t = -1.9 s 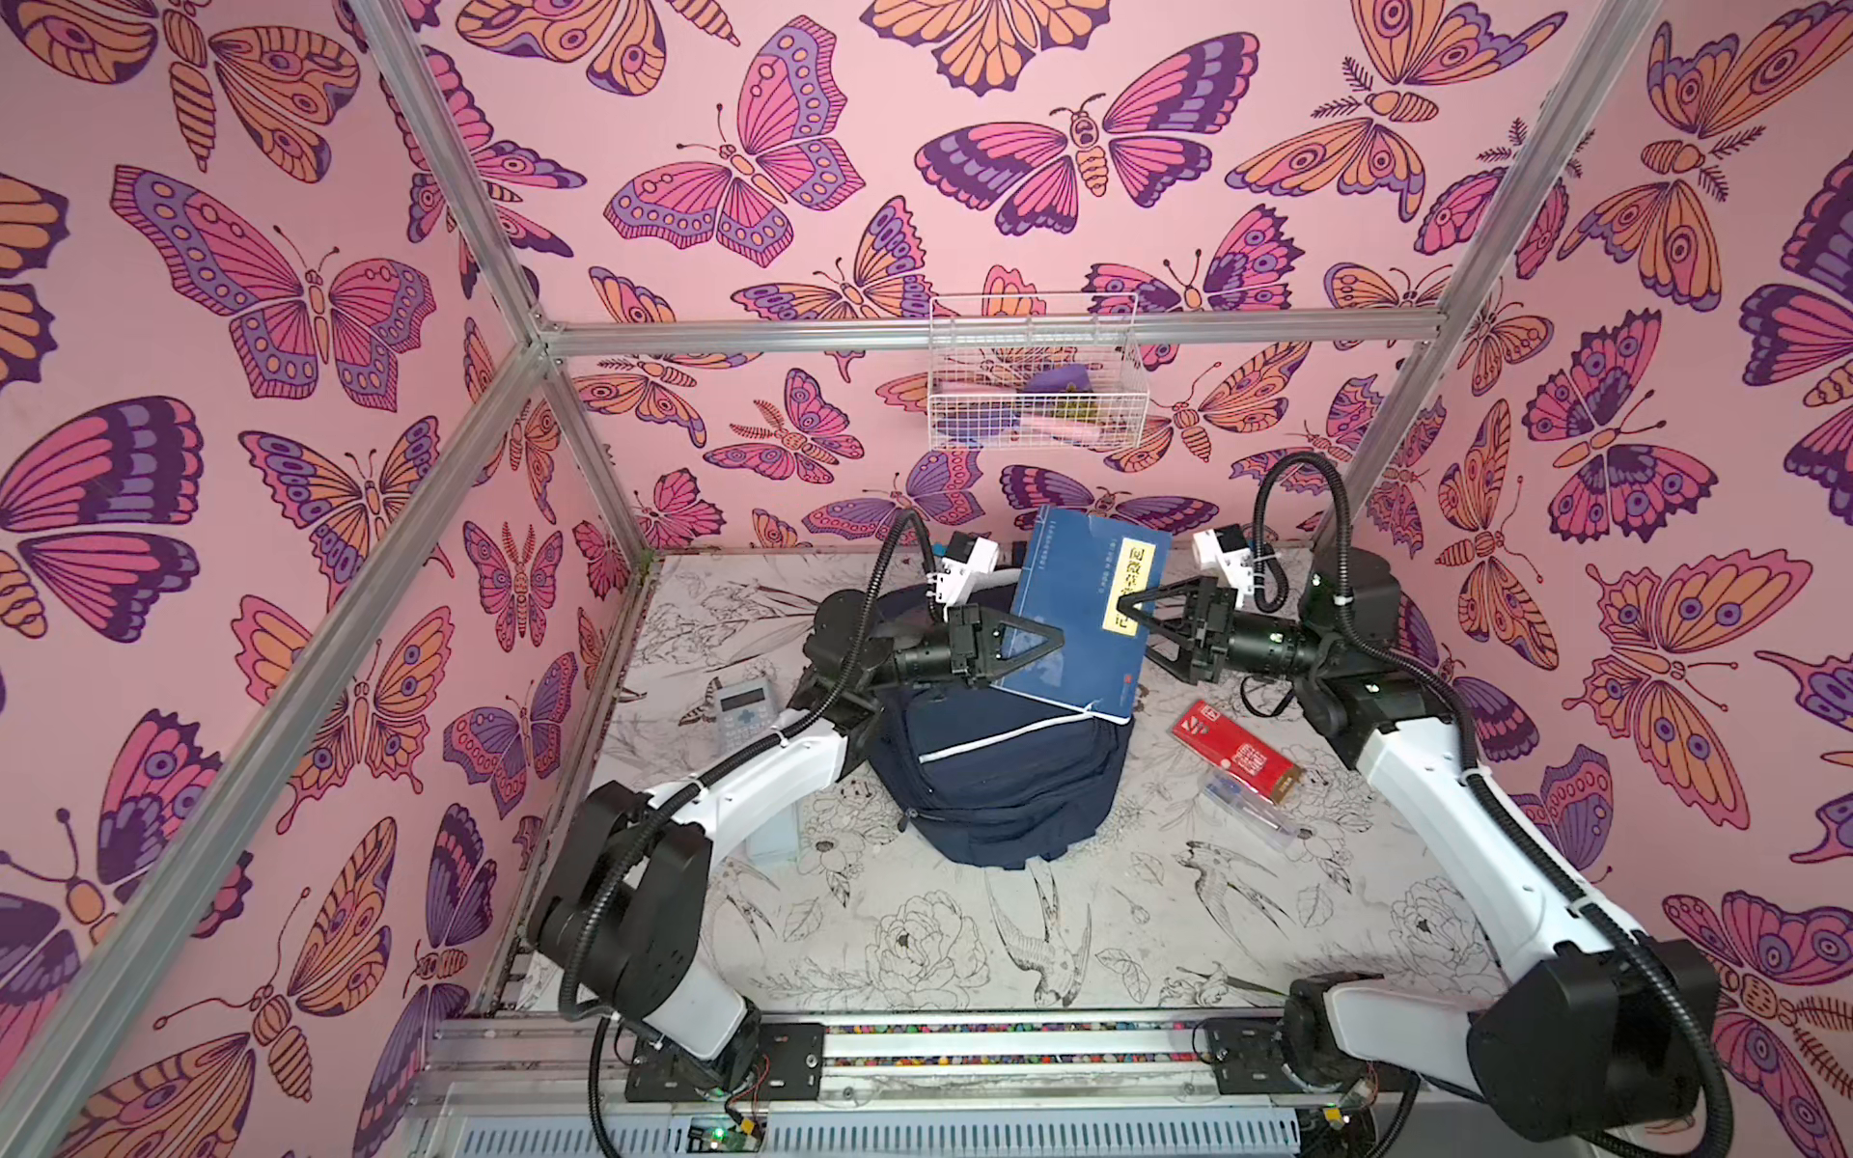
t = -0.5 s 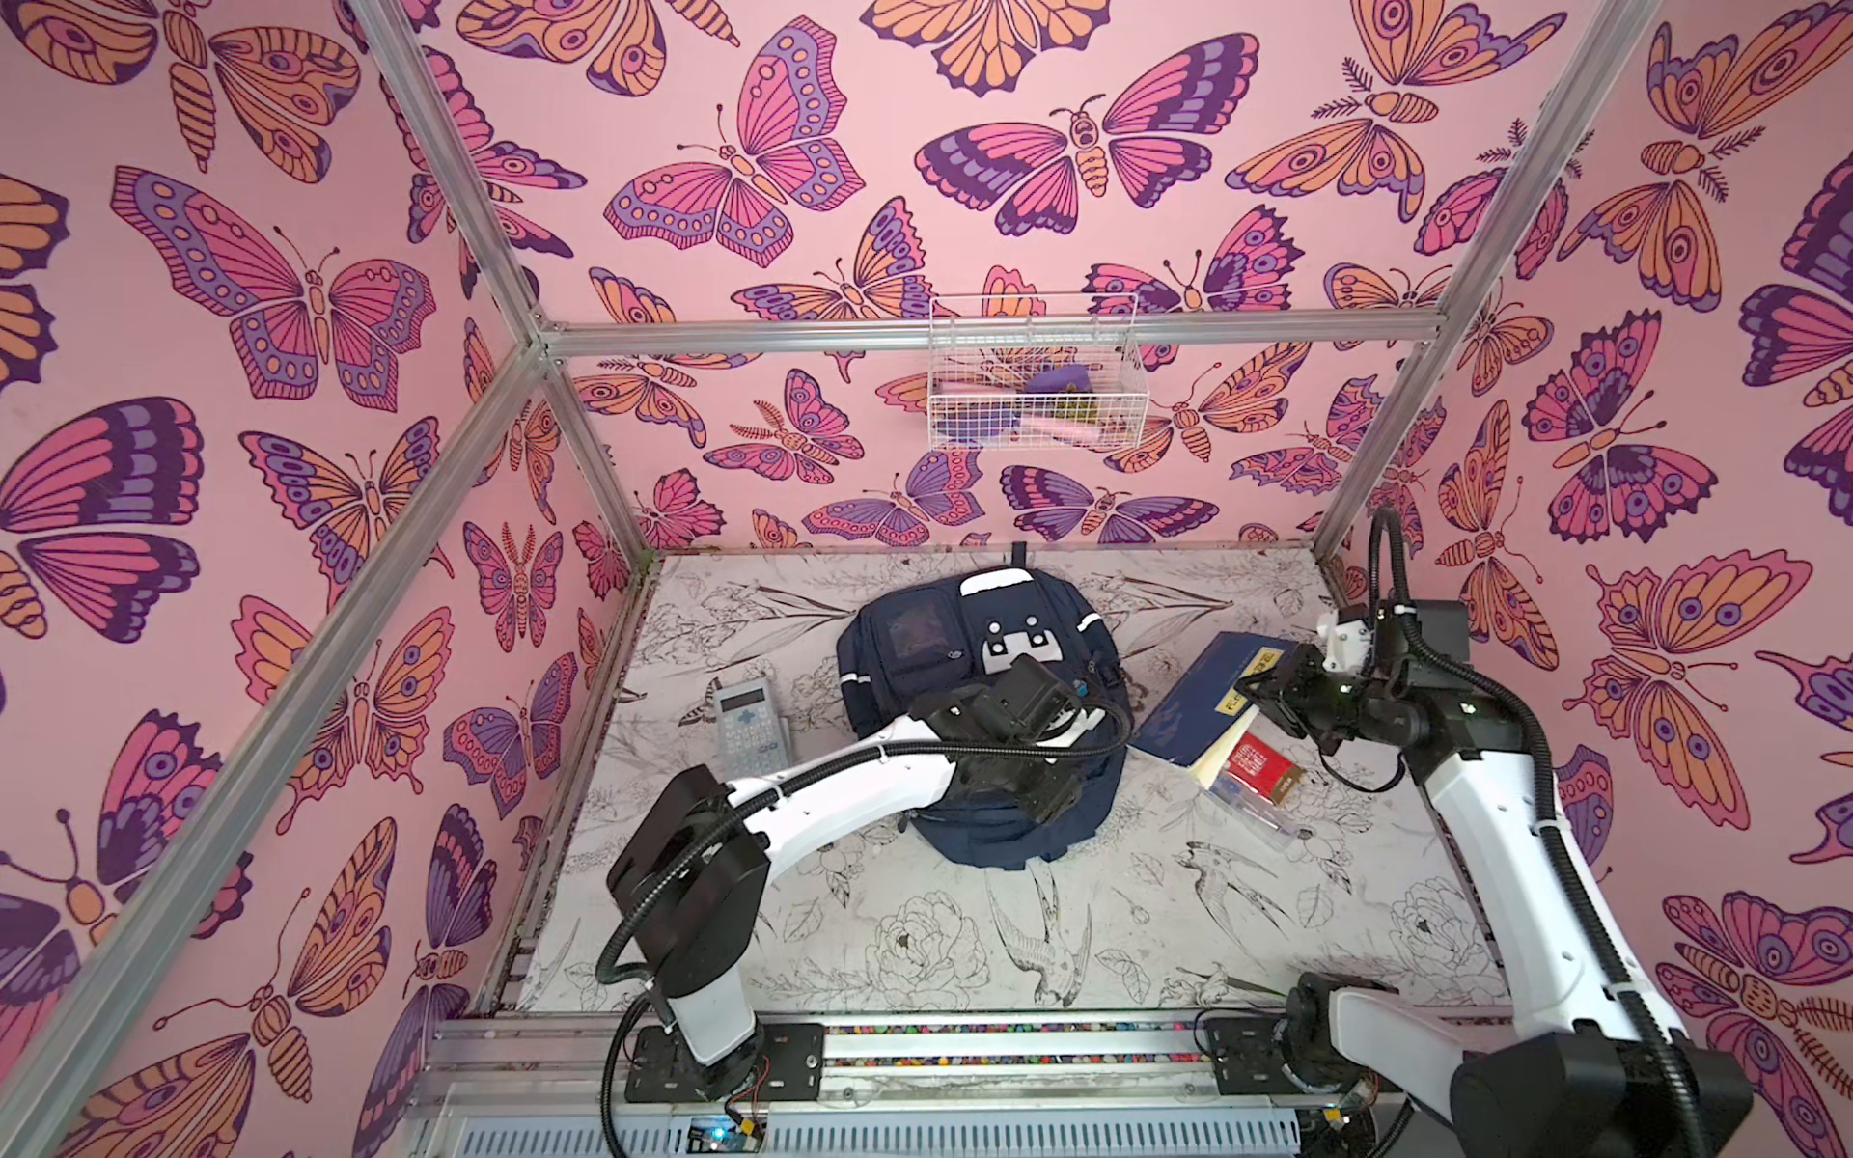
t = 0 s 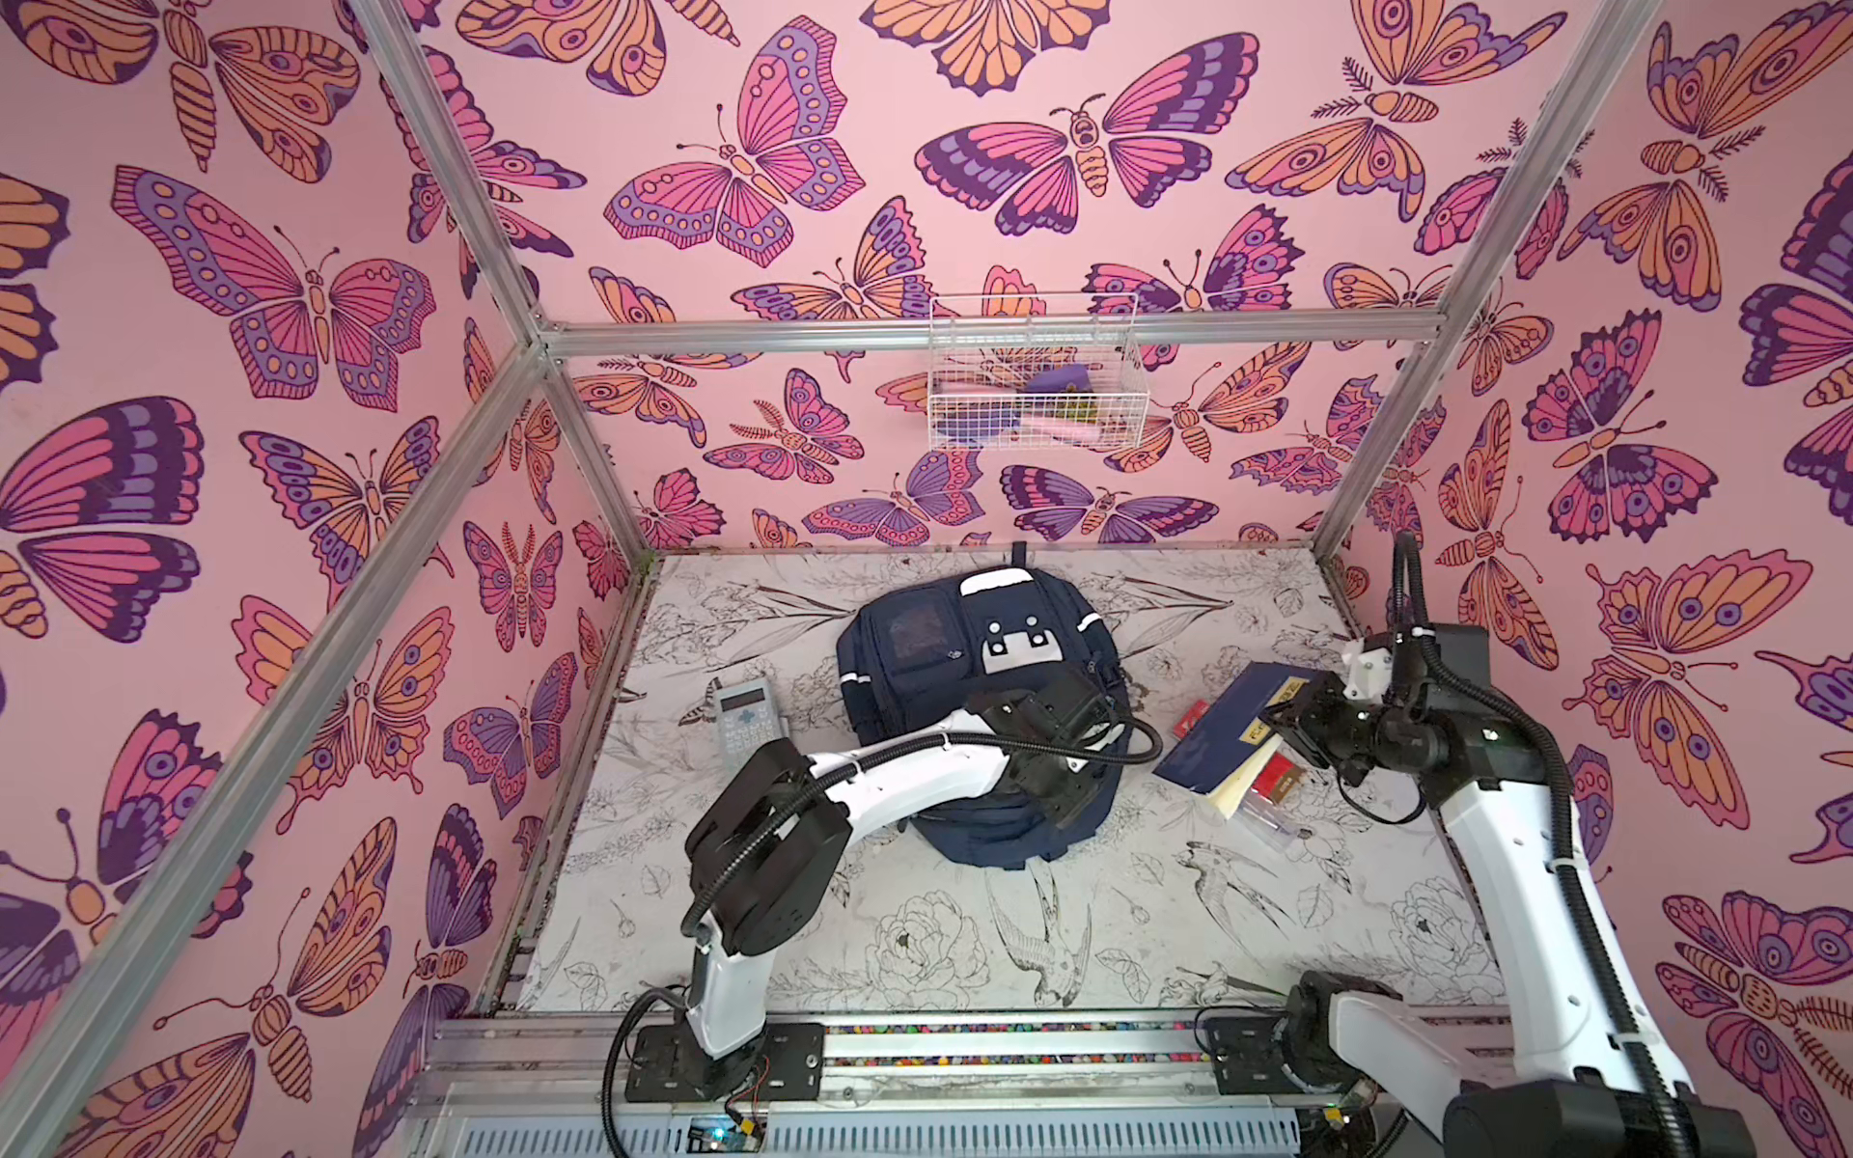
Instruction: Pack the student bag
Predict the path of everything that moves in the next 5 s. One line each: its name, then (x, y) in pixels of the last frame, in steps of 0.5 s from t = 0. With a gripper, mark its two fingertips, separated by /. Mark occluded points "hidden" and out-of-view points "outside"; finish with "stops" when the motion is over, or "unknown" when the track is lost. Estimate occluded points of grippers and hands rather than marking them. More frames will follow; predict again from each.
blue book with yellow label: (1236, 735) (1242, 744) (1239, 747) (1234, 742) (1203, 739) (1103, 759) (1052, 736) (1029, 726) (1009, 717) hidden hidden
robot's left gripper: (1056, 777)/(1083, 805) (1064, 781)/(1065, 782) (1056, 782)/(1076, 802) (1058, 791)/(1059, 793) (1033, 689)/(1035, 690) (1033, 666)/(1035, 667) (1036, 668)/(1038, 668) (1039, 671)/(1041, 671) (1040, 662)/(1042, 662) (1023, 676)/(1063, 668) (917, 715)/(952, 706)
robot's right gripper: (1263, 713)/(1267, 718) (1267, 722)/(1271, 727) (1266, 726)/(1270, 731) (1266, 725)/(1269, 730) (1249, 719)/(1252, 723) (1132, 743)/(1135, 746) (1075, 715)/(1077, 719) (1060, 719)/(1063, 723) (1042, 693)/(1063, 719) (1128, 746)/(1168, 768) (1116, 778)/(1160, 784)

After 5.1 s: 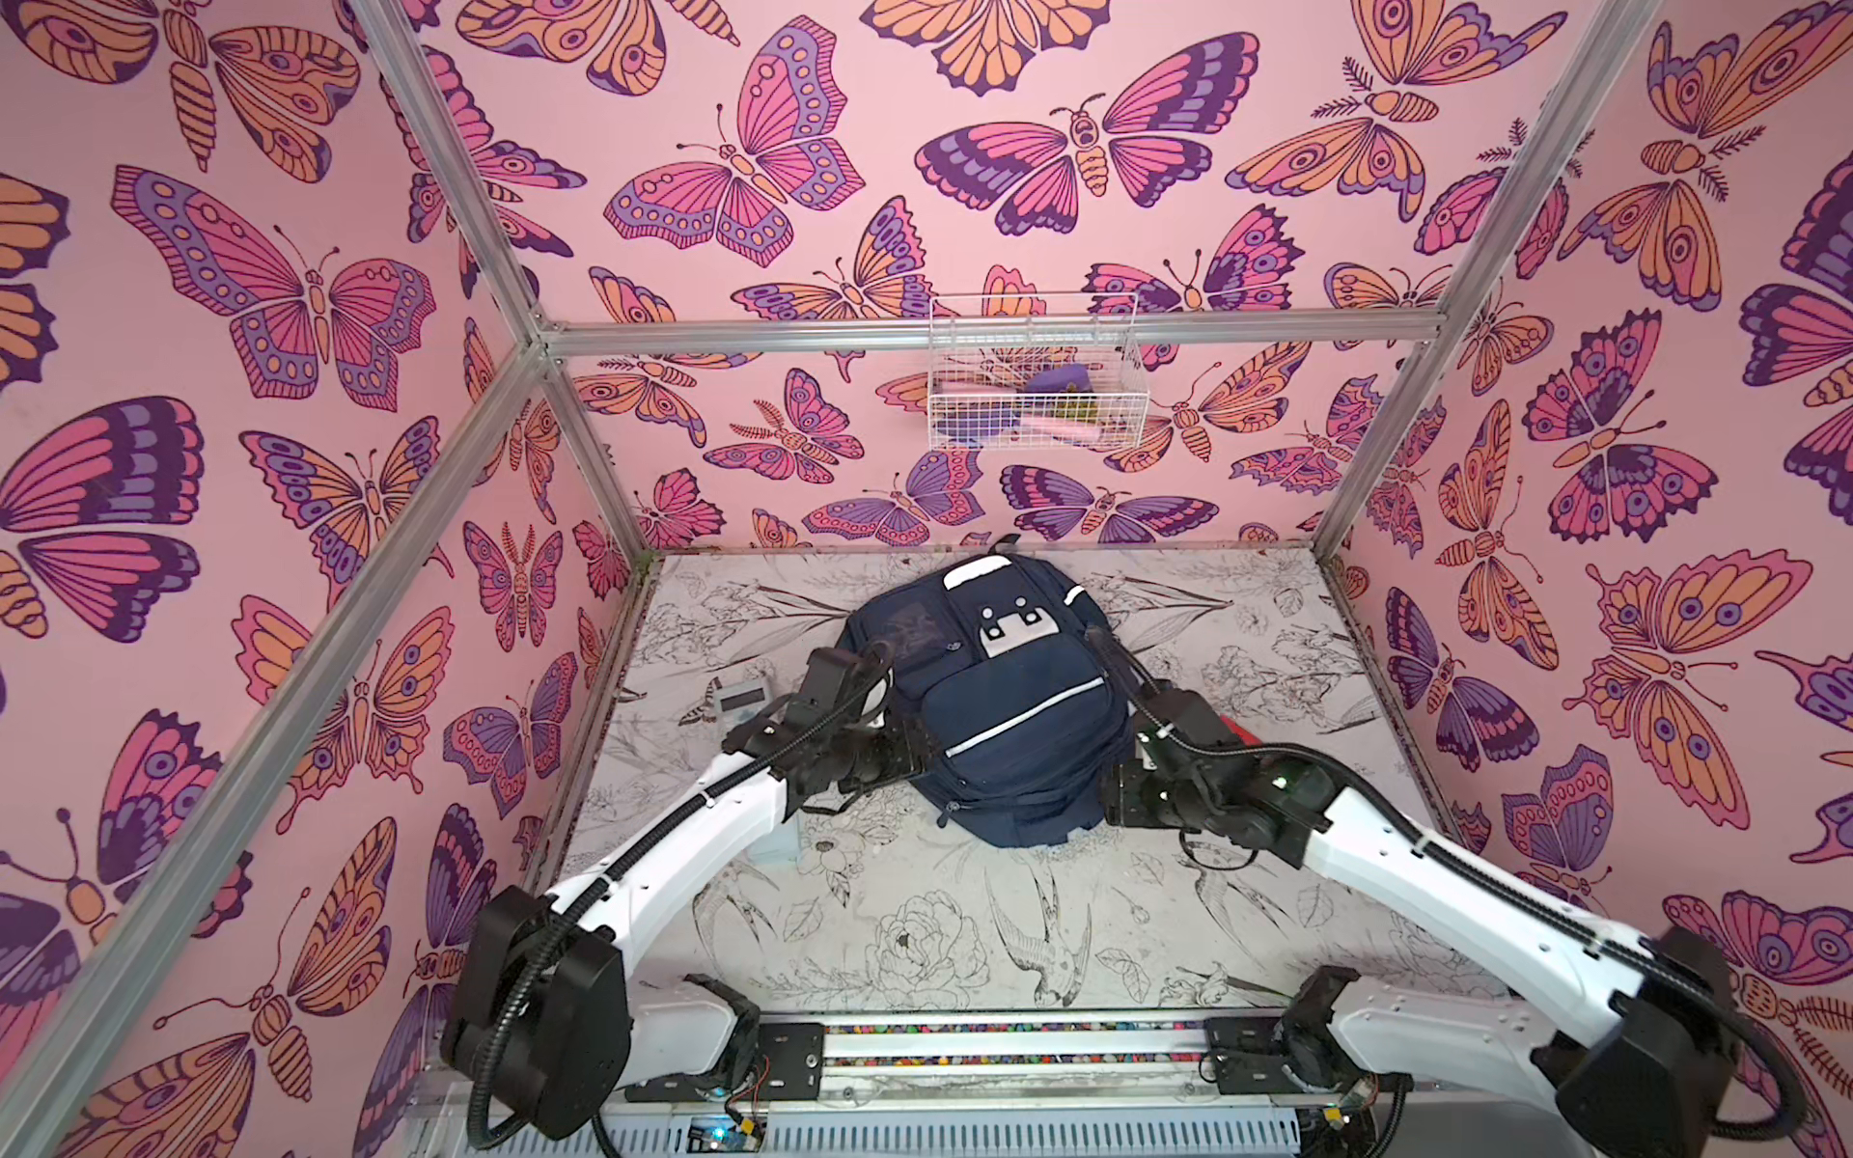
robot's left gripper: (906, 753)/(943, 742) (907, 806)/(935, 784) (930, 784)/(940, 772) (961, 758)/(962, 758) (987, 744)/(987, 743) (996, 743)/(997, 743) (999, 745)/(1000, 745) stops
robot's right gripper: (1100, 789)/(1143, 791) (1017, 811)/(1057, 801) (979, 814)/(1018, 802) (976, 810)/(1016, 803) (991, 773)/(1031, 768) (1014, 772)/(1036, 769) (1028, 777)/(1037, 776) (1032, 782)/(1039, 781) (1031, 787)/(1041, 786) (1058, 796)/(1070, 795) (1029, 794)/(1061, 793)

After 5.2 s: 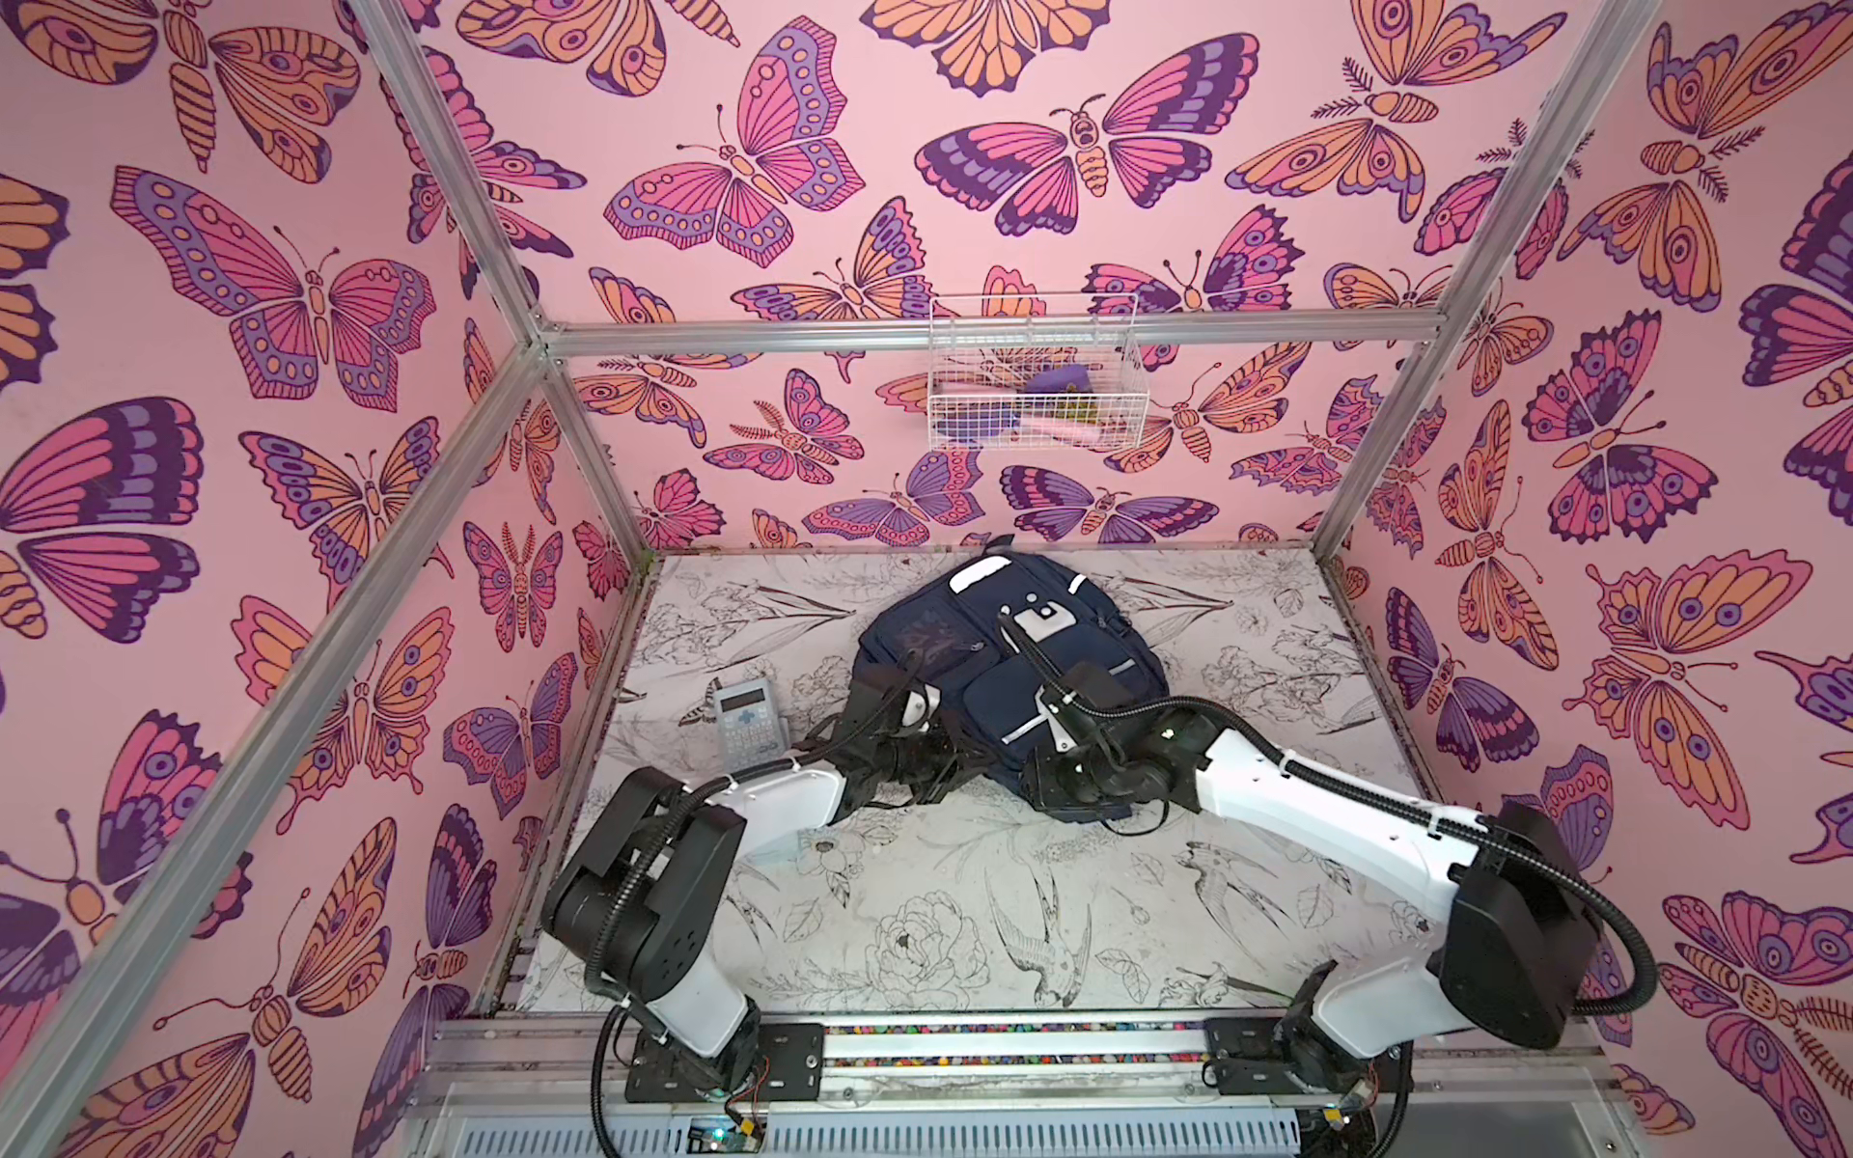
navy blue backpack: (1016, 680) (1016, 681) (1014, 683) (1005, 683) (980, 685) (968, 691) stops
robot's left gripper: (995, 758)/(995, 757) (995, 757)/(995, 756) (990, 758)/(991, 758) (979, 758)/(980, 757) (886, 738)/(886, 738) (872, 741)/(898, 724) (928, 805)/(965, 769) (937, 799)/(957, 776) (938, 783)/(939, 782) (912, 791)/(914, 790) (908, 794)/(909, 792)
robot's right gripper: (1019, 790)/(1045, 790) (1018, 790)/(1047, 789) (1024, 797)/(1030, 796) (1030, 793)/(1033, 793) (1056, 789)/(1059, 789) (1046, 780)/(1048, 780) (1016, 784)/(1019, 784) (1018, 797)/(1021, 797) (1034, 785)/(1037, 785) (1075, 761)/(1077, 761) (1082, 747)/(1084, 747)

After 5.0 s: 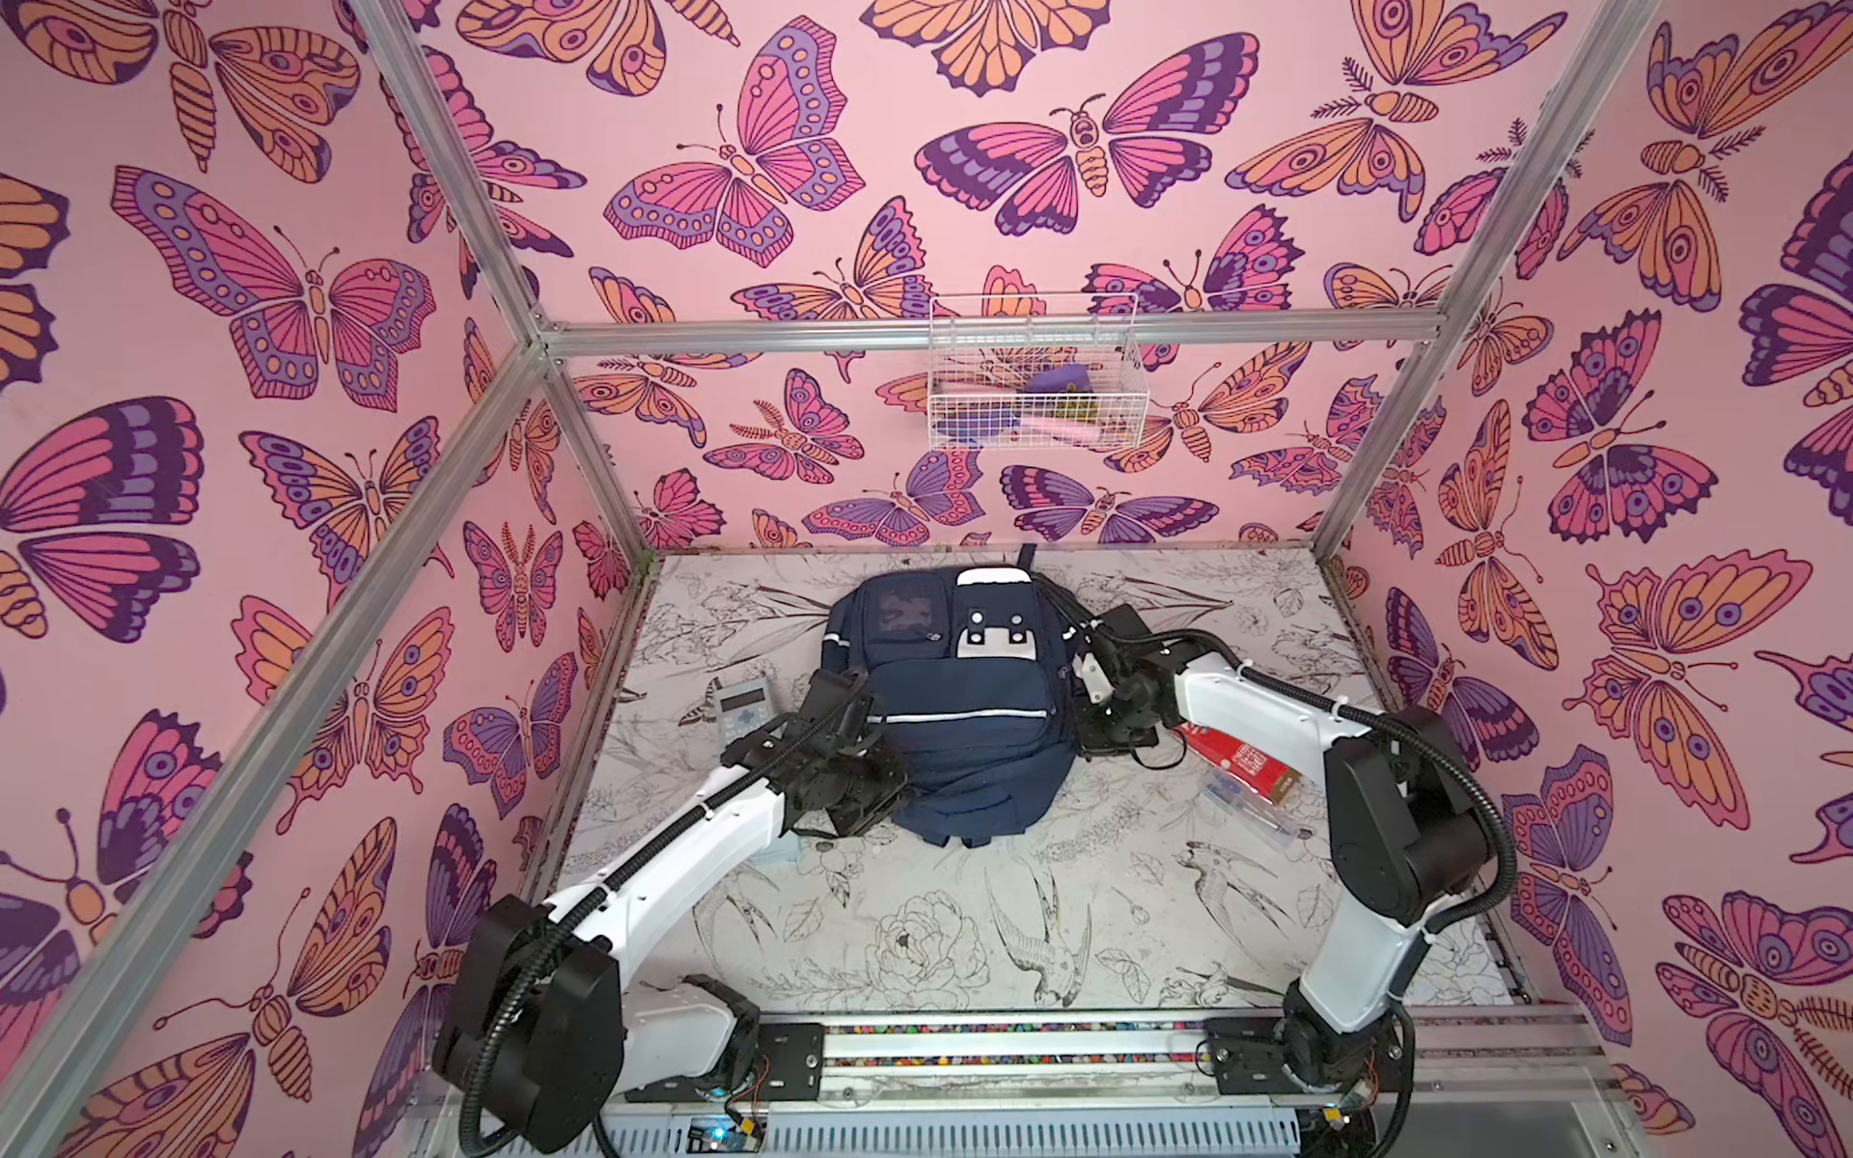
robot's left gripper: (908, 794)/(909, 792) (904, 794)/(942, 769) (942, 738)/(993, 749) (936, 731)/(988, 763) (962, 749)/(963, 750) stops
robot's right gripper: (1082, 747)/(1084, 747) (1080, 722)/(1118, 721) (1031, 715)/(1062, 727) (1060, 683)/(1087, 696) (1068, 654)/(1089, 666) (1062, 651)/(1082, 666) (1053, 651)/(1072, 672) (1056, 661)/(1063, 670) (1062, 661)/(1065, 664) (1073, 665)/(1078, 669) (1077, 668)/(1082, 671)

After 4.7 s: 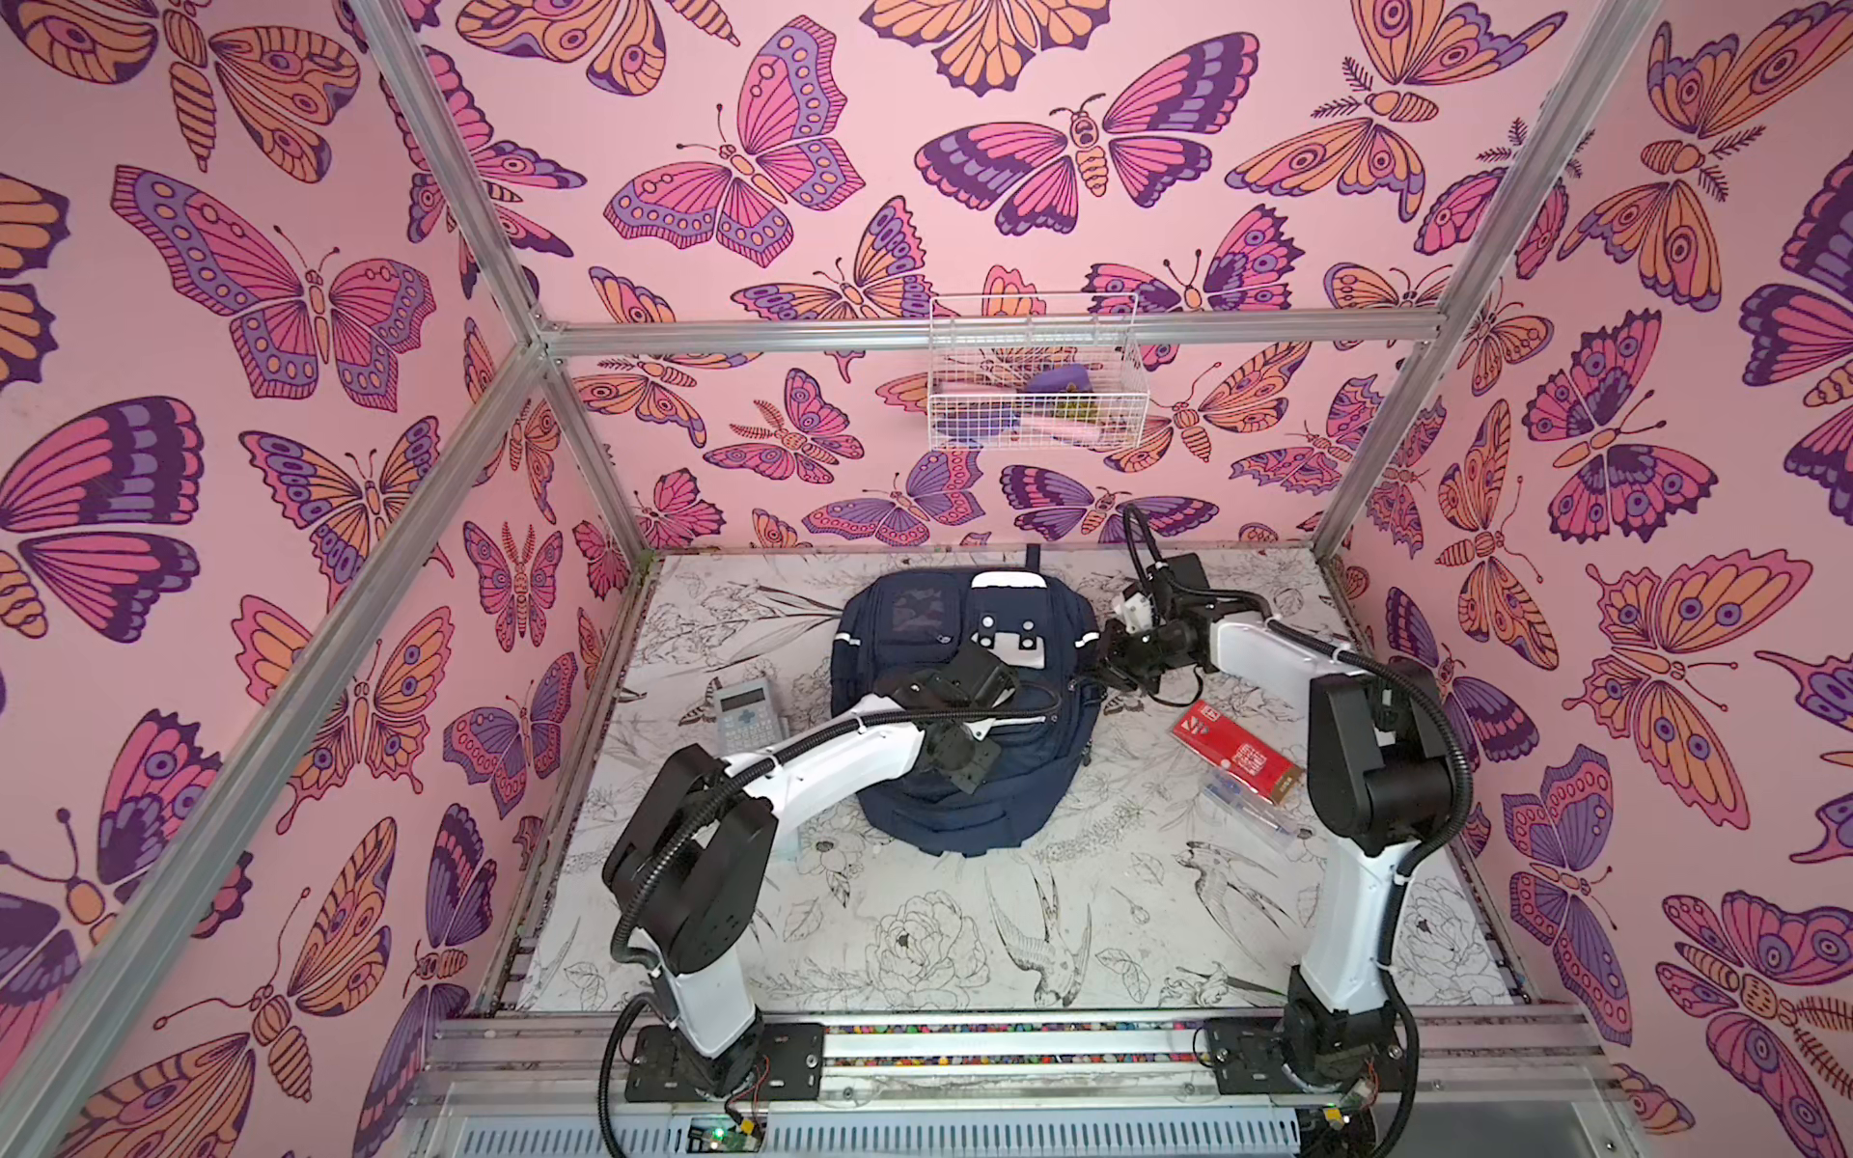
navy blue backpack: (964, 706) (965, 707) (971, 713) (979, 722) (982, 727) (984, 730) (984, 730) (984, 730) (990, 732) (996, 727) (1007, 727)
robot's left gripper: (964, 756)/(966, 758) (964, 756)/(966, 758) (962, 749)/(964, 749) (970, 739)/(972, 739) (979, 761)/(981, 761) (951, 762)/(996, 763) (917, 761)/(964, 763) (953, 767)/(954, 767) (967, 756)/(967, 756) (961, 711)/(995, 709) (925, 758)/(961, 784)
robot's right gripper: (1077, 670)/(1083, 674) (1077, 665)/(1078, 666) (1077, 677)/(1079, 678) (1072, 693)/(1074, 693) (1052, 730)/(1055, 730) (1073, 758)/(1075, 758) (1067, 772)/(1070, 772) (1059, 788)/(1061, 788) (999, 796)/(1001, 795) (1008, 790)/(1010, 789) (1052, 779)/(1054, 779)

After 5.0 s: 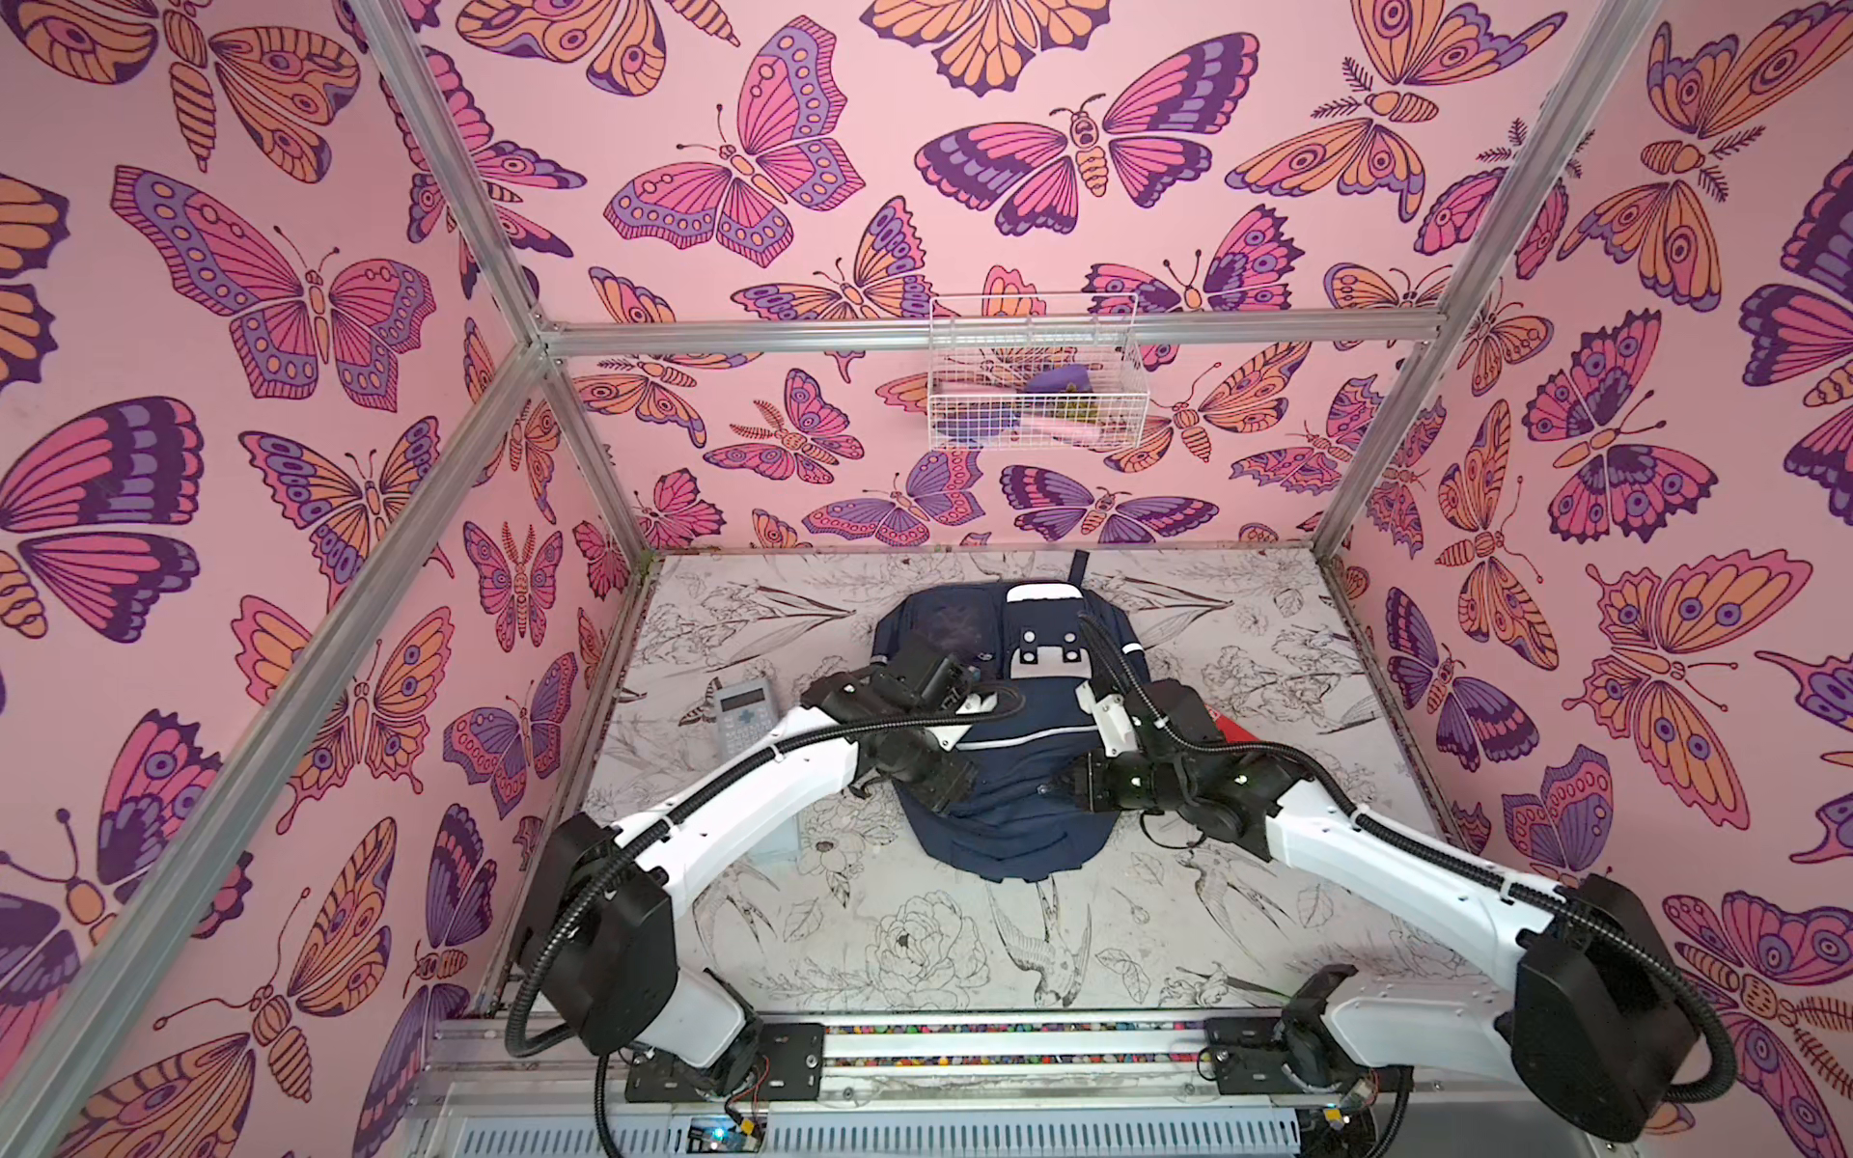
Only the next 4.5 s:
navy blue backpack: (1007, 727) (1025, 720) (1042, 714) (1049, 711) (1053, 710) (1044, 711) (1032, 713) stops
robot's left gripper: (929, 760)/(965, 788) (953, 761)/(972, 782) (1008, 726)/(1009, 727) (1054, 706)/(1056, 706) (1037, 718)/(1038, 718) (1011, 737)/(1012, 737) (904, 718)/(966, 715) (734, 768)/(802, 736) (715, 766)/(783, 739) (724, 774)/(788, 744)
robot's right gripper: (1053, 777)/(1055, 777) (1057, 777)/(1059, 777) (1051, 773)/(1053, 773) (1019, 764)/(1022, 764) (990, 774)/(1005, 770) (1050, 748)/(1090, 740) (1075, 728)/(1116, 724) (1039, 743)/(1083, 736) (1029, 749)/(1074, 741) (1024, 749)/(1069, 741)

